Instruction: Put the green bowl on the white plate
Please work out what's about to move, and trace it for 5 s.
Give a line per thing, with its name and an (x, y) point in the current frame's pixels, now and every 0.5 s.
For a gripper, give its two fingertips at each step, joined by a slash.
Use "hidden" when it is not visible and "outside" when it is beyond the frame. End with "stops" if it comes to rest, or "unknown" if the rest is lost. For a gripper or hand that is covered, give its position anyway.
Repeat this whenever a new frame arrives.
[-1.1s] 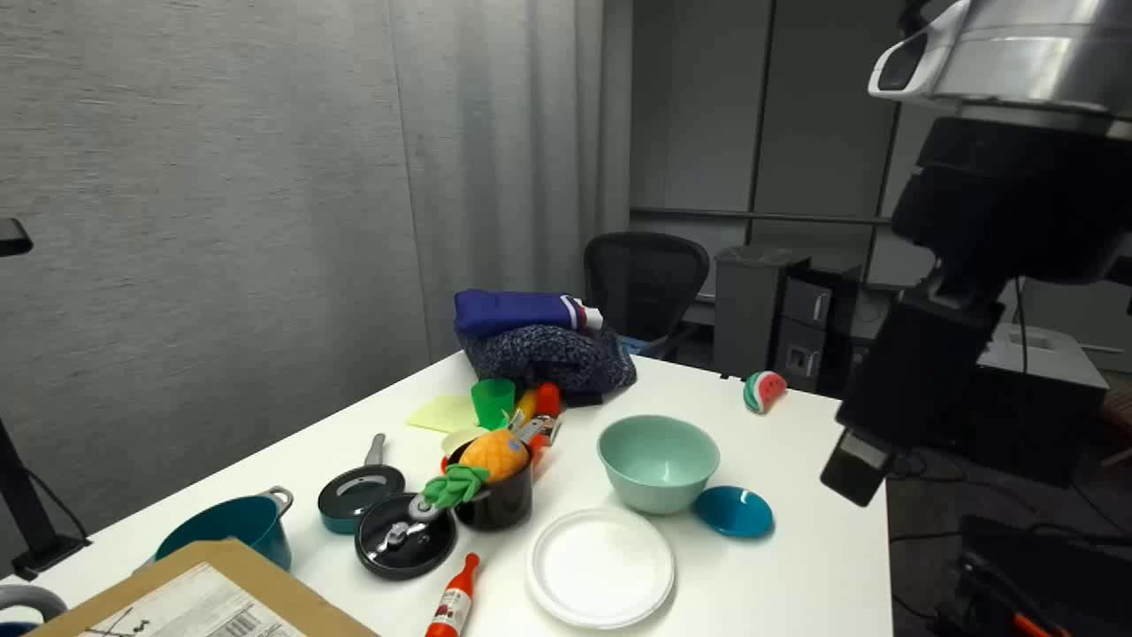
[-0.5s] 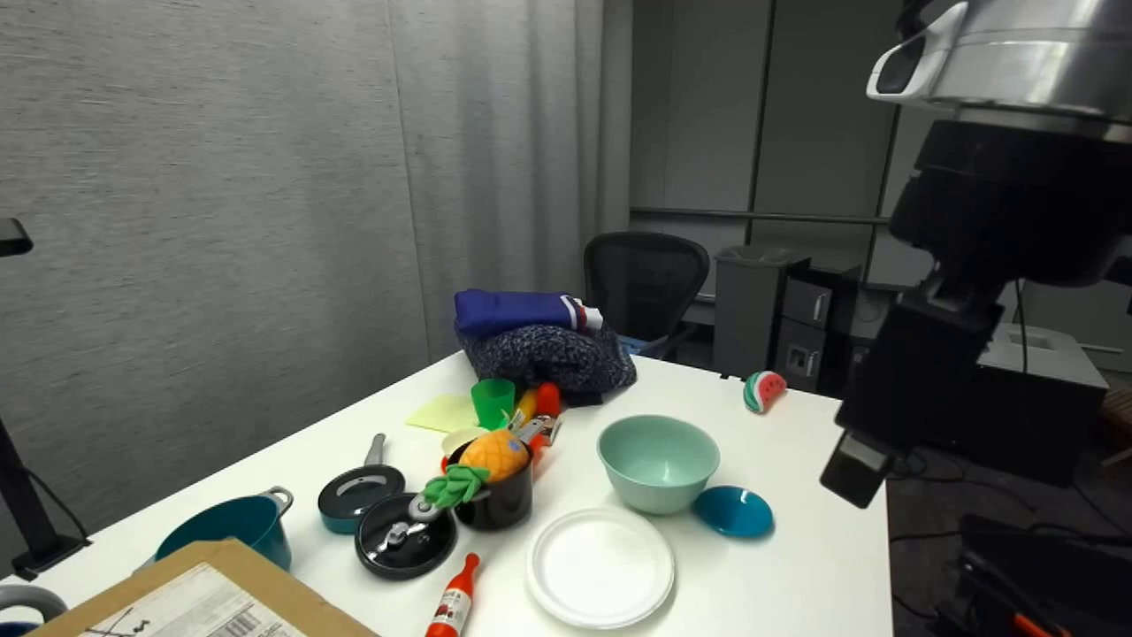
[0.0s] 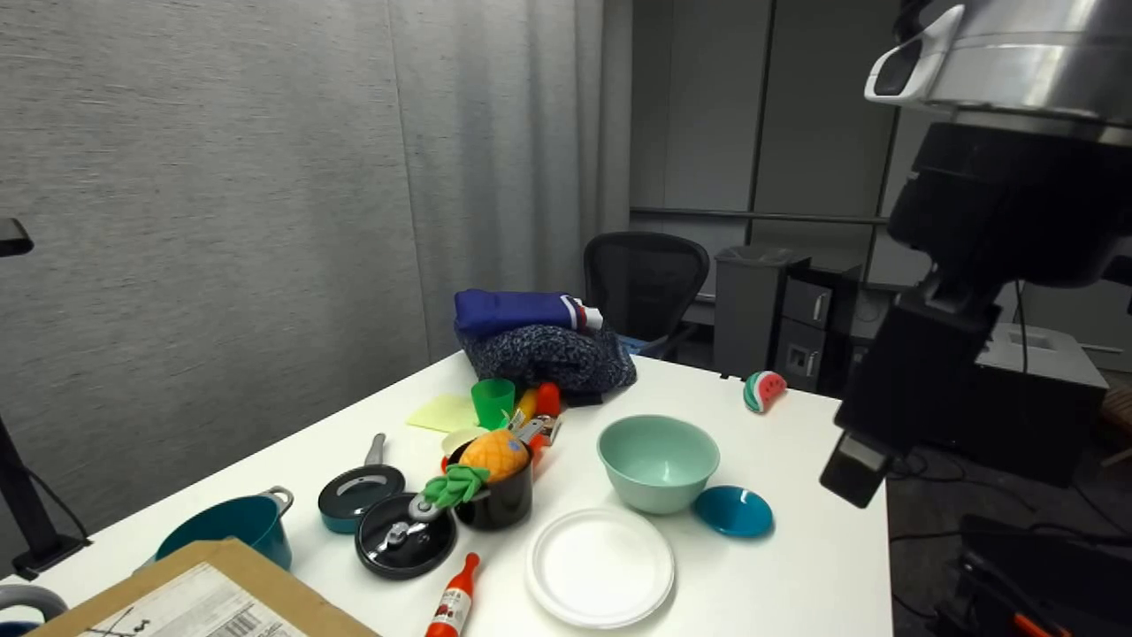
gripper: (892, 421)/(846, 487) (855, 401)/(821, 457) (803, 371)/(753, 407) (804, 372)/(753, 408) (794, 357)/(768, 409) (696, 364)/(655, 399) (659, 415)/(611, 445) (649, 437)/(598, 468) (660, 464)/(612, 499) (656, 492)/(621, 520) (645, 487)/(638, 493)

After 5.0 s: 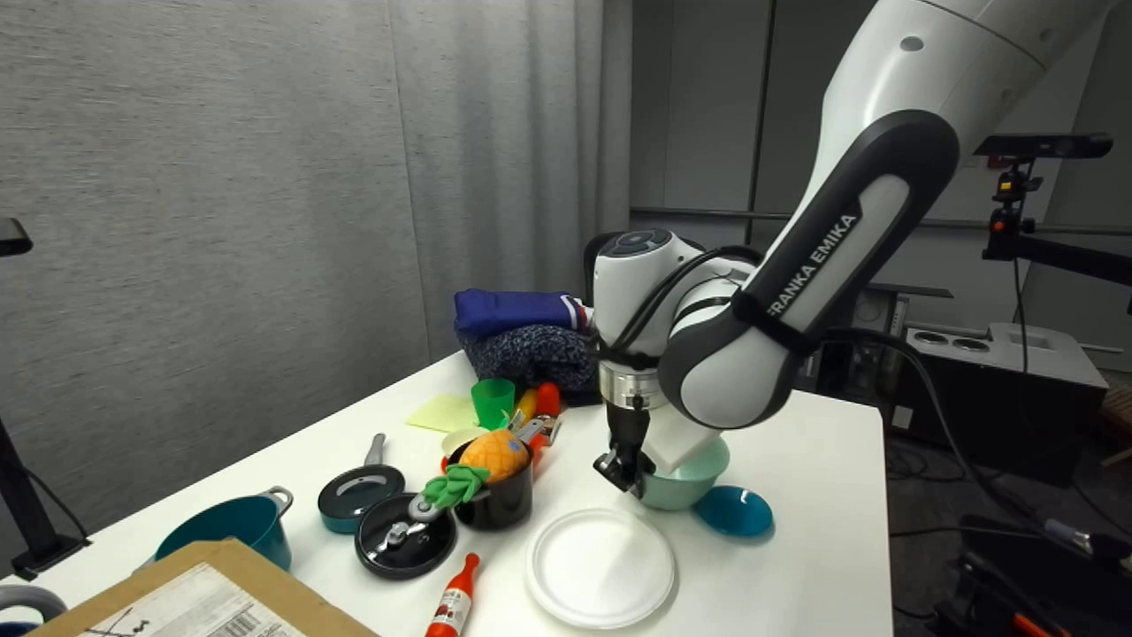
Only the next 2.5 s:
green bowl: (670, 462) (674, 452) (640, 444) (622, 495) (619, 526) (603, 533)
gripper: (645, 487)/(638, 493) (636, 473)/(633, 476) (597, 461)/(594, 463) (580, 515)/(577, 518) (571, 540)/(567, 544) (577, 544)/(542, 574)

